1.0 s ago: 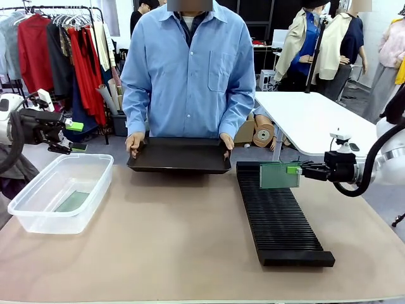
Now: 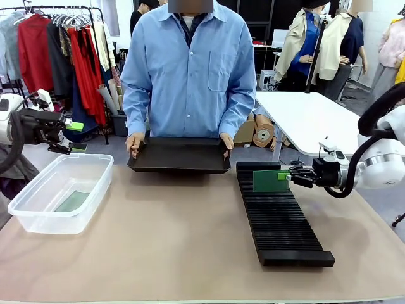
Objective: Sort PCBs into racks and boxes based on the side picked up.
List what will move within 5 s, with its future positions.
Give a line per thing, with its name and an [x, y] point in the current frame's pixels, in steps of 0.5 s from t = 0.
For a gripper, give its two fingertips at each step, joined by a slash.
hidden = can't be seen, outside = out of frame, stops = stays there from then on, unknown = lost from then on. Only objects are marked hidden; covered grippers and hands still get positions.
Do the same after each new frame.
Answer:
robot's right gripper: [277, 176]/[277, 176] [276, 179]/[276, 179] [276, 179]/[276, 180] [276, 180]/[276, 180] [275, 181]/[275, 181] [275, 181]/[276, 181] [276, 181]/[276, 181] [277, 181]/[277, 181] [277, 181]/[277, 181] [276, 181]/[279, 185] [278, 175]/[285, 184]

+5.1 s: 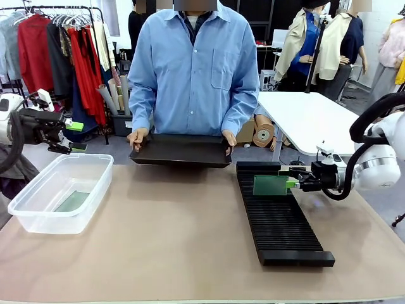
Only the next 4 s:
robot's right gripper: [278, 174]/[286, 183] [278, 175]/[286, 184] [278, 175]/[286, 184] [278, 175]/[286, 184] [275, 167]/[283, 175] [272, 143]/[279, 148] [280, 145]/[287, 133] [290, 158]/[293, 136] [289, 159]/[293, 137]

